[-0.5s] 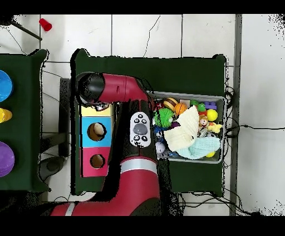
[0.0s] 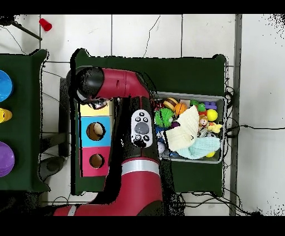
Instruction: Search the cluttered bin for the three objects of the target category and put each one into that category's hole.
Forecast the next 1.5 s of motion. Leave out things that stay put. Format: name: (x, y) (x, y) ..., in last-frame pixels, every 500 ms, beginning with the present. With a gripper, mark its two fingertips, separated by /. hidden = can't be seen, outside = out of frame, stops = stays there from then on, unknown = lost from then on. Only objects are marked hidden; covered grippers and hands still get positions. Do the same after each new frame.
gripper: (99, 98)/(102, 104) (115, 87)/(119, 96) (125, 81)/(129, 90) (132, 84)/(137, 92)

